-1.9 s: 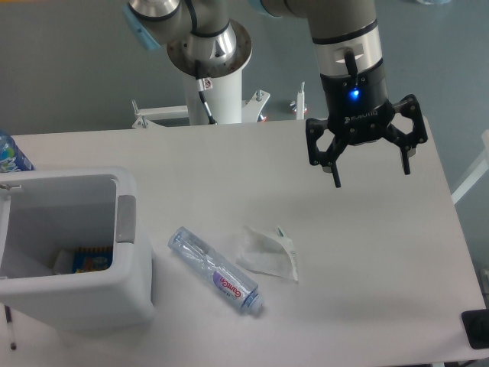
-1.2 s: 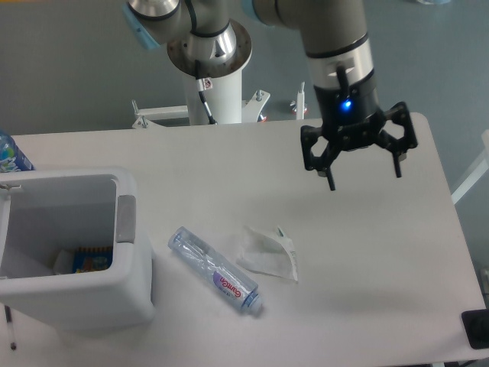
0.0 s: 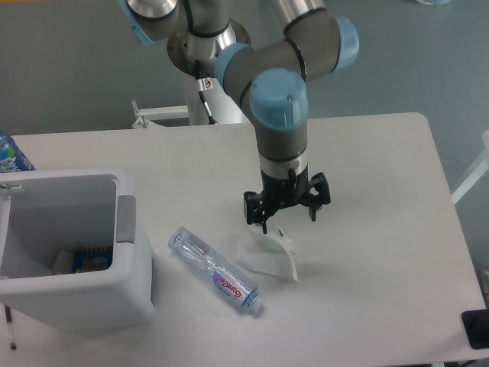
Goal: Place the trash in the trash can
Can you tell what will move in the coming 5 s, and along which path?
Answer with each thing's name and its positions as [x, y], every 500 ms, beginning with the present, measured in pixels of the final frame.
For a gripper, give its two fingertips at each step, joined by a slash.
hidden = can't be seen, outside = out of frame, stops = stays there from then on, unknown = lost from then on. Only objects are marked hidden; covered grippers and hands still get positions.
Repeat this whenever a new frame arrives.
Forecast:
white plastic wrapper: [269, 254] [269, 254] [268, 254] [267, 253] [272, 251] [287, 248] [302, 244] [285, 236] [251, 226] [202, 219] [101, 219]
gripper: [311, 216]/[266, 228] [294, 228]/[253, 239] [289, 231]/[250, 243] [285, 231]/[259, 241] [279, 233]/[279, 233] [284, 232]/[284, 232] [310, 222]/[310, 222] [332, 229]/[332, 229] [322, 214]/[322, 214] [225, 198]/[225, 198] [91, 203]/[91, 203]

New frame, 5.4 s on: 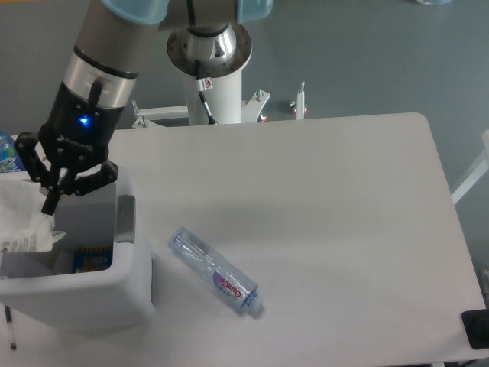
white plastic wrapper: [23, 219] [22, 222] [79, 243] [95, 251] stops
gripper: [48, 211]/[48, 211] [49, 215]/[49, 215] [80, 225]/[33, 208] [132, 224]/[68, 211] [229, 233]/[174, 238] [253, 251]/[209, 264] [264, 265]/[225, 282] [264, 273]/[225, 291] [259, 276]/[221, 294] stops

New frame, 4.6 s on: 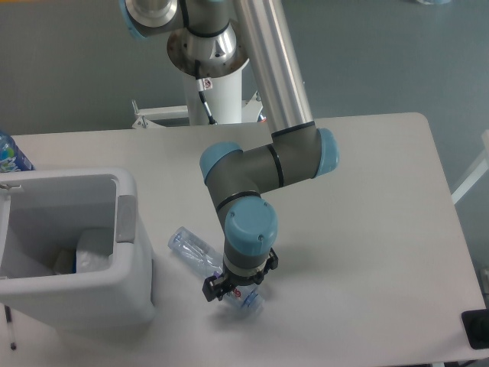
clear plastic water bottle: [215, 270] [215, 270] [227, 267] [226, 266] [227, 266] [236, 270] [252, 278] [269, 286] [269, 277] [256, 250] [175, 243]
gripper: [259, 277]/[222, 296] [257, 276]/[220, 295] [250, 279]/[224, 292] [249, 278]/[223, 291] [251, 278]/[226, 289] [252, 280]/[228, 291] [266, 291]/[241, 303] [292, 300]/[265, 312] [313, 288]/[281, 297] [285, 254]/[247, 255] [212, 246]/[170, 241]

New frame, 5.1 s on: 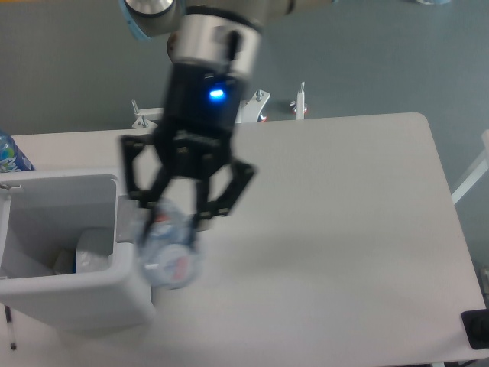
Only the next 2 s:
clear plastic water bottle: [166, 242] [41, 243] [29, 238] [54, 236] [67, 236]
gripper: [191, 249]/[149, 243] [61, 257]/[19, 246] [39, 255]/outside [66, 253]/outside [177, 251]/[98, 239]

